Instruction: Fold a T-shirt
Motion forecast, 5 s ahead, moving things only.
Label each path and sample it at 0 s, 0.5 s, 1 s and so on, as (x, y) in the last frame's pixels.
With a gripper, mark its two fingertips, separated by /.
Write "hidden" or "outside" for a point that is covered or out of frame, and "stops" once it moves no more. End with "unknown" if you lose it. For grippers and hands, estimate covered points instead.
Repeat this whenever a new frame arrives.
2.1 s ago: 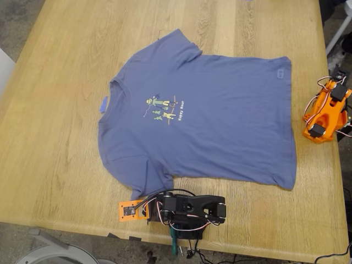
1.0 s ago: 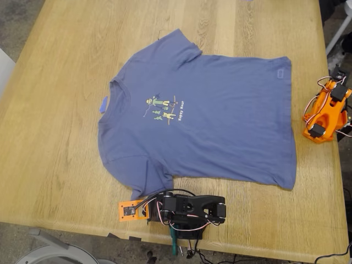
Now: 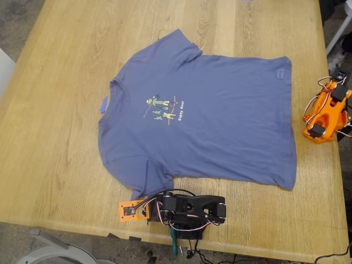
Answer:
left gripper: (152, 212)/(153, 207) (151, 210)/(151, 205) (140, 209)/(140, 200) (133, 220)/(129, 185) (125, 194)/(133, 164) (117, 168)/(137, 142) (110, 150)/(128, 134) (101, 150)/(118, 135) (100, 149)/(115, 134) stops
right gripper: (319, 95)/(322, 96) (318, 94)/(321, 95) (301, 81)/(304, 78) (283, 70)/(286, 68) (274, 89)/(276, 77) (265, 107)/(265, 87) (234, 126)/(231, 106) (217, 131)/(216, 113) (212, 133)/(212, 115) (211, 132)/(210, 115) (210, 130)/(209, 114)

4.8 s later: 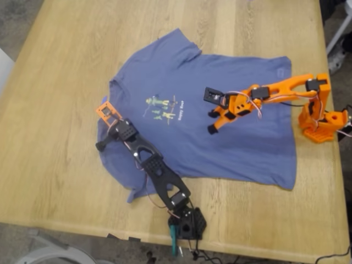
blue T-shirt: (191, 117) (191, 117) (191, 117) (193, 117) (193, 118) (193, 118) (193, 118) (194, 119) (196, 119) (197, 117) (199, 115)
left gripper: (98, 147)/(113, 132) (104, 146)/(115, 134) (108, 144)/(115, 133) (112, 140)/(116, 133) (113, 138)/(116, 133) (115, 137)/(118, 132) (120, 133)/(123, 129) (124, 130)/(126, 126) (128, 125)/(131, 121) (134, 119)/(137, 115) (140, 113)/(144, 109)
right gripper: (210, 130)/(210, 114) (210, 130)/(209, 115) (210, 130)/(209, 116) (215, 134)/(215, 120) (213, 137)/(214, 122) (208, 140)/(210, 125) (206, 144)/(208, 129) (207, 147)/(208, 133) (208, 143)/(208, 133) (209, 137)/(208, 129) (210, 130)/(208, 124)

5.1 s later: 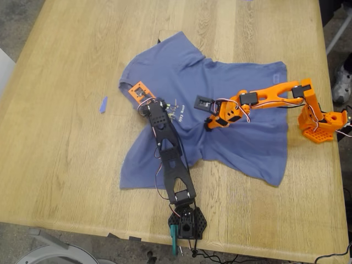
blue T-shirt: (199, 114) (202, 107) (215, 95) (232, 92) (234, 91) (234, 91) (232, 90) (231, 88) stops
left gripper: (142, 112)/(146, 108) (160, 102)/(164, 99) (200, 91)/(205, 90) (240, 98)/(245, 98) (255, 112)/(260, 113) (249, 119)/(256, 122) (242, 119)/(252, 125) (234, 118)/(248, 129) (231, 115)/(245, 128) (230, 110)/(242, 123) (229, 107)/(239, 117)
right gripper: (207, 128)/(206, 122) (201, 111)/(201, 105) (212, 74)/(212, 70) (232, 72)/(232, 68) (251, 70)/(251, 67) (255, 71)/(255, 68) (255, 71)/(255, 67) (256, 70)/(256, 67) (255, 69)/(255, 66) (254, 67)/(254, 64) (252, 65)/(252, 62)

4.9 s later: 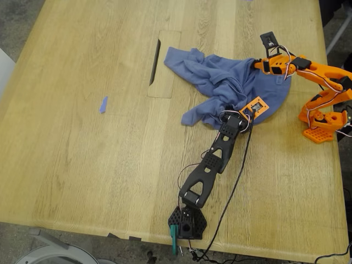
blue T-shirt: (230, 86) (230, 84) (230, 83) (229, 81) (224, 76) (217, 69) (213, 63) (225, 66) (247, 67) (260, 75) (268, 81)
left gripper: (229, 108)/(239, 118) (227, 106)/(237, 114) (224, 104)/(232, 110) (220, 98)/(228, 103) (211, 79)/(221, 84) (200, 57)/(212, 61) (189, 38)/(205, 45) (200, 46)/(216, 53) (223, 57)/(239, 67) (236, 68)/(252, 81) (241, 75)/(258, 90)
right gripper: (252, 65)/(252, 62) (251, 63)/(251, 59) (252, 62)/(252, 58) (248, 61)/(249, 56) (245, 51)/(246, 47) (246, 38)/(248, 33) (252, 27)/(255, 20) (268, 20)/(272, 13) (291, 14)/(294, 7) (305, 19)/(308, 12) (315, 24)/(319, 17)

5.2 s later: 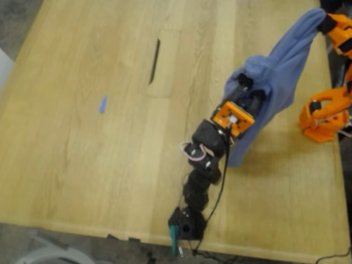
blue T-shirt: (271, 84) (288, 94) (296, 106) (301, 121) (283, 126) (275, 134) (259, 141) (246, 139) (232, 135) (225, 127) (217, 118)
left gripper: (243, 78)/(260, 93) (266, 94)/(280, 112) (282, 113)/(291, 133) (297, 134)/(300, 155) (266, 135)/(274, 150) (259, 137)/(266, 152) (240, 133)/(248, 144) (212, 124)/(220, 131) (181, 114)/(189, 116) (171, 107)/(178, 108) (160, 100)/(167, 100)
right gripper: (320, 26)/(323, 19) (323, 38)/(325, 28) (326, 50)/(324, 39) (328, 64)/(321, 54) (323, 74)/(315, 64) (312, 86)/(303, 76) (284, 94)/(279, 84) (255, 90)/(253, 82) (225, 84)/(227, 76) (217, 75)/(219, 68) (209, 66)/(211, 60)

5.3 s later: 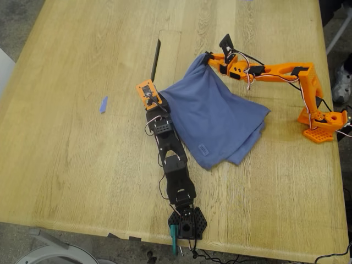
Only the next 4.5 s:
blue T-shirt: (213, 113) (213, 113) (213, 112) (213, 112) (215, 113) (220, 115) (226, 117) (228, 120) (230, 123) (232, 125)
left gripper: (153, 96)/(160, 95) (155, 97)/(162, 96) (157, 99)/(163, 98) (158, 101)/(165, 99) (161, 105)/(168, 104) (169, 108)/(176, 107) (186, 115)/(193, 115) (204, 127)/(210, 128) (221, 139)/(227, 141) (231, 146)/(238, 149)
right gripper: (204, 61)/(207, 54) (206, 60)/(209, 54) (209, 59)/(210, 53) (211, 58)/(212, 53) (217, 61)/(218, 55) (229, 65)/(229, 60) (246, 74)/(246, 69) (258, 88)/(259, 82) (270, 102)/(270, 96) (277, 110)/(277, 104)

